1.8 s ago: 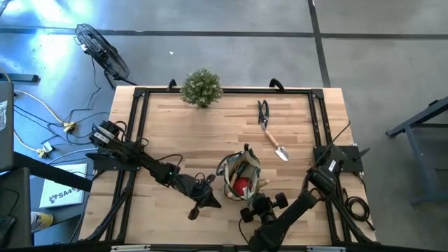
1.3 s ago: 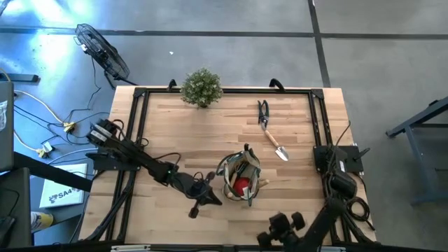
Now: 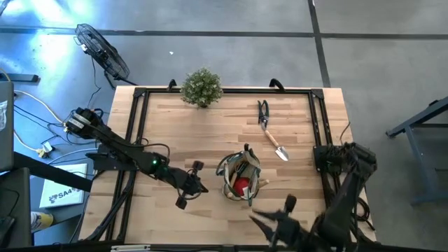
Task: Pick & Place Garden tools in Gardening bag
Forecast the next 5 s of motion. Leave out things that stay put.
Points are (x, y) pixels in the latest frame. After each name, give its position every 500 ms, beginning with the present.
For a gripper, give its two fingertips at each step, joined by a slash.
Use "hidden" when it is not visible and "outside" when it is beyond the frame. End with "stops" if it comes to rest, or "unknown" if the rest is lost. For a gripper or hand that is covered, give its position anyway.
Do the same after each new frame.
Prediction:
robot's left gripper: (208, 192)/(208, 192) (204, 194)/(204, 194) (207, 190)/(207, 190) (205, 193)/(205, 193) (206, 191)/(206, 191) (205, 196)/(205, 196) (202, 201)/(202, 201) stops
robot's right gripper: (250, 215)/(252, 211) (267, 153)/(273, 148) (280, 136)/(285, 132) (285, 137)/(290, 134) (274, 132)/(281, 127) (271, 138)/(279, 132) (272, 145)/(278, 139) (272, 145)/(279, 139) (274, 143)/(277, 140) (275, 142)/(277, 140) (283, 141)/(284, 140)

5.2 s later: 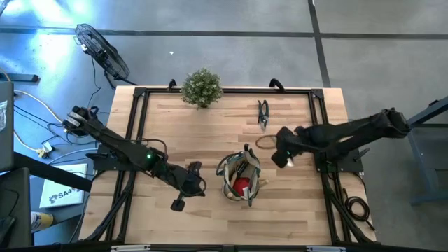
wooden-handled garden trowel: (283, 150) (272, 179) (266, 200) (258, 198) (251, 197) (247, 192) (244, 188) stops
robot's left gripper: (205, 196)/(205, 196) (211, 164)/(211, 164) (221, 174)/(221, 174) (234, 187)/(234, 187) (235, 181)/(234, 185) (238, 175)/(234, 191) (243, 179)/(239, 194) (246, 180)/(243, 196) stops
robot's right gripper: (278, 148)/(280, 146) (271, 182)/(272, 181) (265, 206)/(264, 203) (250, 201)/(250, 198) (251, 200)/(251, 197) (249, 197)/(249, 194) (243, 190)/(242, 187) stops

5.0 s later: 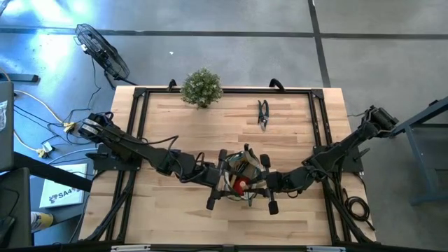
wooden-handled garden trowel: (244, 187) (244, 187) (244, 187) (243, 186) (242, 184) (242, 182) (242, 181) (241, 181) (234, 179) (222, 177) (210, 172)
robot's left gripper: (247, 178)/(244, 194) (250, 179)/(247, 195) (250, 177)/(248, 193) (253, 174)/(251, 188) (252, 181)/(251, 185) (252, 180)/(252, 184) (252, 180)/(251, 184) (252, 181)/(251, 185) (243, 179)/(242, 183) (227, 173)/(225, 177) (211, 165)/(209, 169)
robot's right gripper: (242, 189)/(242, 186) (242, 189)/(242, 186) (242, 190)/(242, 187) (242, 190)/(242, 187) (242, 189)/(242, 186) (242, 188)/(242, 182) (242, 189)/(242, 179) (245, 193)/(244, 178) (253, 198)/(252, 184) (254, 200)/(252, 185) (256, 203)/(254, 189)

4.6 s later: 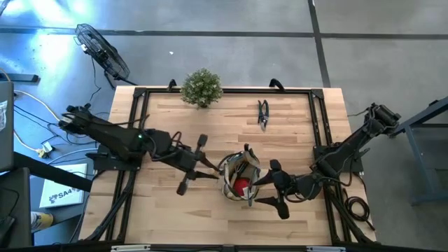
wooden-handled garden trowel: (219, 176) (208, 171) (201, 168) (199, 169) (200, 175) (202, 178) (207, 177) (212, 174) (217, 170) (222, 169) (225, 167)
robot's left gripper: (223, 173)/(221, 177) (208, 161)/(207, 166) (201, 159)/(200, 163) (199, 162)/(198, 166) (198, 169)/(197, 172) (201, 173)/(200, 177) (206, 176)/(205, 179) (212, 168)/(210, 172) (216, 162)/(214, 166) (220, 163)/(219, 166) (224, 159)/(222, 163)

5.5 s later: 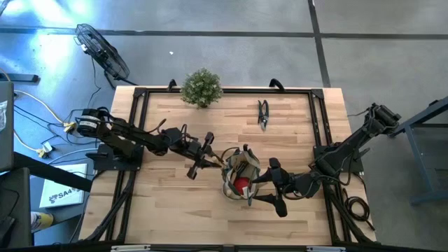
wooden-handled garden trowel: (225, 169) (225, 170) (224, 172) (222, 173) (220, 176) stops
robot's left gripper: (224, 162)/(222, 165) (225, 162)/(224, 165) (224, 167)/(223, 171) (223, 170)/(222, 173) (222, 174)/(221, 177) (221, 174)/(219, 180) (222, 174)/(220, 179) (223, 171)/(221, 177) (224, 169)/(222, 175) (222, 164)/(220, 171) (215, 168)/(212, 175)
robot's right gripper: (252, 198)/(252, 184) (253, 198)/(252, 184) (253, 198)/(252, 184) (253, 198)/(252, 184) (253, 198)/(252, 184) (253, 198)/(252, 184) (253, 198)/(252, 184) (253, 198)/(252, 184) (253, 198)/(252, 184) (253, 199)/(252, 185) (258, 208)/(255, 194)

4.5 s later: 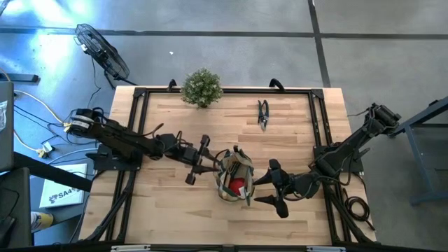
robot's left gripper: (222, 164)/(220, 171) (215, 168)/(212, 175) (212, 172)/(208, 178) (204, 184)/(200, 189) (200, 188)/(195, 193) (197, 194)/(192, 199) (198, 194)/(193, 198) (198, 193)/(193, 198) (201, 190)/(196, 195) stops
robot's right gripper: (253, 199)/(252, 185) (258, 208)/(255, 194) (254, 183)/(257, 171) (255, 157)/(261, 146) (254, 129)/(262, 123) (262, 106)/(270, 103) (261, 103)/(269, 102) (260, 111)/(269, 110) (264, 105)/(273, 106) stops

